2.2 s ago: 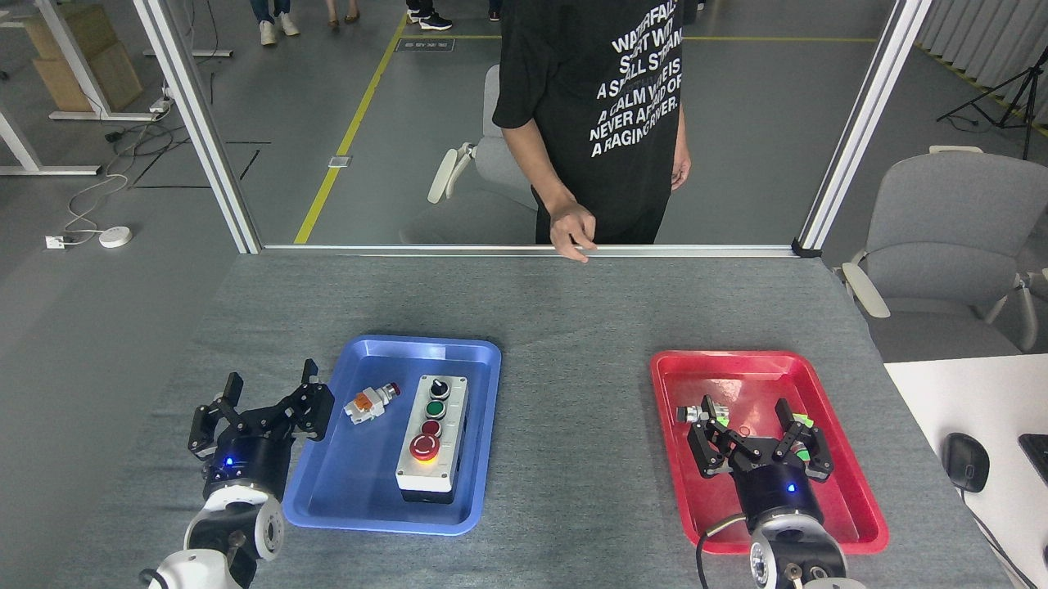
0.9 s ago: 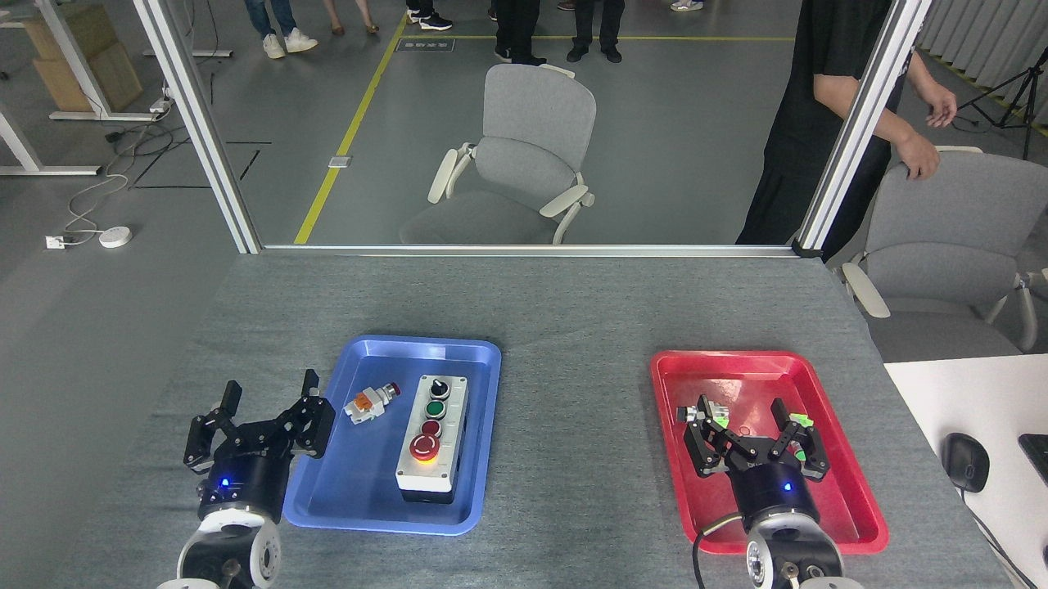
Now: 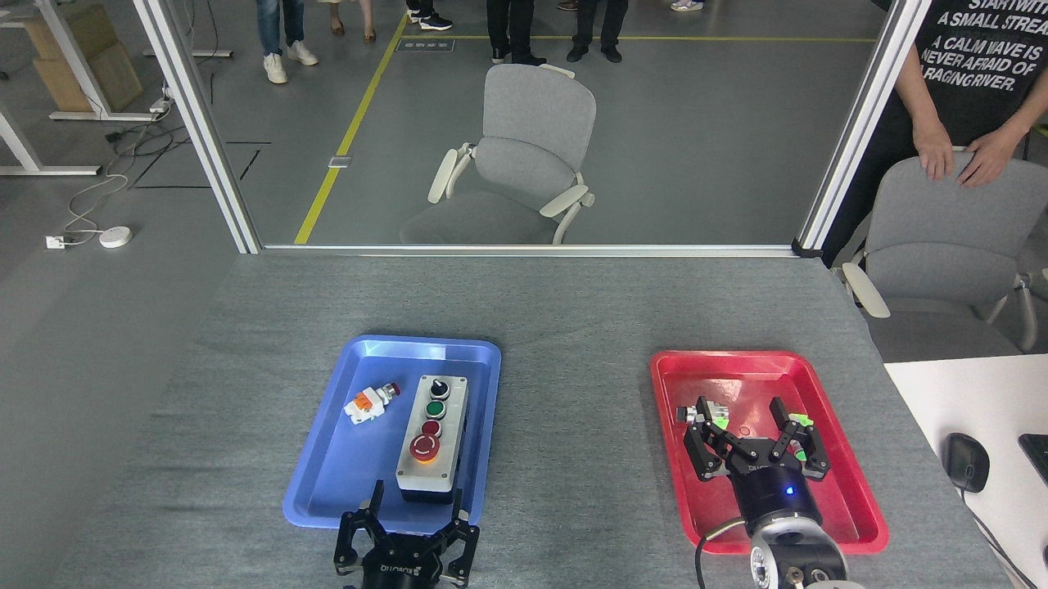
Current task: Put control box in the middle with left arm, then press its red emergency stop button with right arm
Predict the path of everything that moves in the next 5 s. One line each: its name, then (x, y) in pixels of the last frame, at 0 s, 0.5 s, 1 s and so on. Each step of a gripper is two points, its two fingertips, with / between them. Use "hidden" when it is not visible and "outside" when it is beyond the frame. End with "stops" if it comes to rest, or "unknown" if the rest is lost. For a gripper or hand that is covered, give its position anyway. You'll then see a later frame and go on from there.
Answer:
grey control box with buttons: (432, 437) (432, 437) (432, 436) (432, 435) (431, 433) (430, 429) (424, 420) (456, 388) (545, 391) (591, 423) (599, 446)
robot's left gripper: (378, 484)/(449, 489) (399, 484)/(466, 488) (400, 476)/(465, 479) (387, 471)/(451, 473) (381, 463)/(445, 466) (384, 448)/(445, 449) (415, 432)/(415, 432) (430, 394)/(430, 394) (533, 392)/(533, 392) (584, 435)/(584, 435) (586, 446)/(586, 446)

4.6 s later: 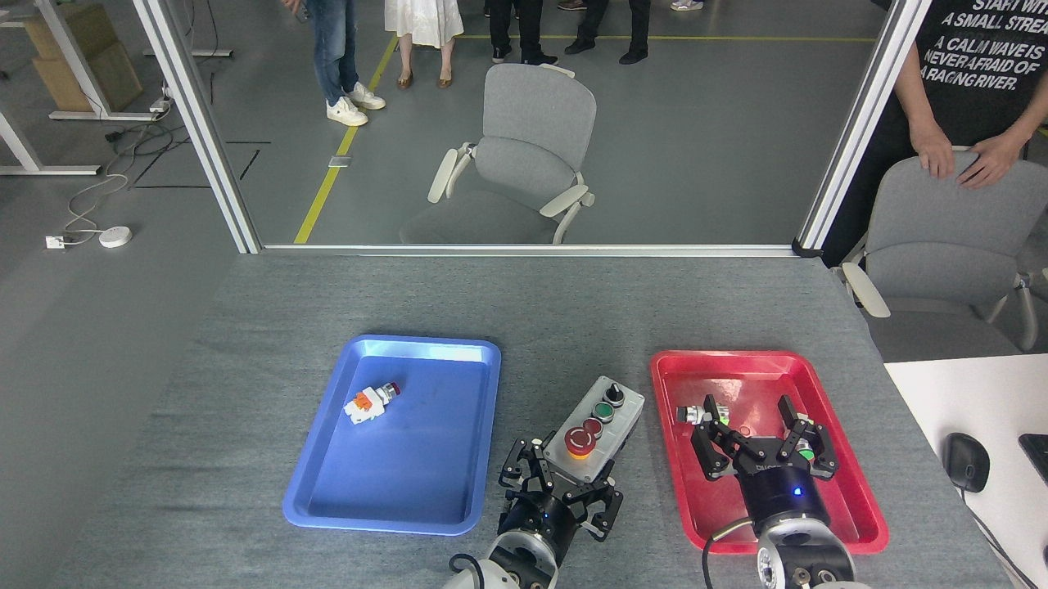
grey control box with buttons: (594, 435) (601, 450) (596, 454) stops
robot's left gripper: (581, 438)/(581, 438) (578, 445)/(597, 456) (556, 445)/(605, 475) (551, 439)/(607, 471) (527, 438)/(587, 468) (416, 388)/(481, 398) (310, 355)/(376, 349) (297, 351)/(364, 343) stops
robot's right gripper: (778, 400)/(711, 401) (780, 401)/(713, 402) (780, 405)/(713, 406) (760, 400)/(712, 402) (708, 406)/(695, 408) (663, 421)/(663, 421) (602, 435)/(602, 435) (566, 451)/(566, 451) (571, 462)/(571, 462) (584, 433)/(584, 433) (729, 385)/(663, 390)

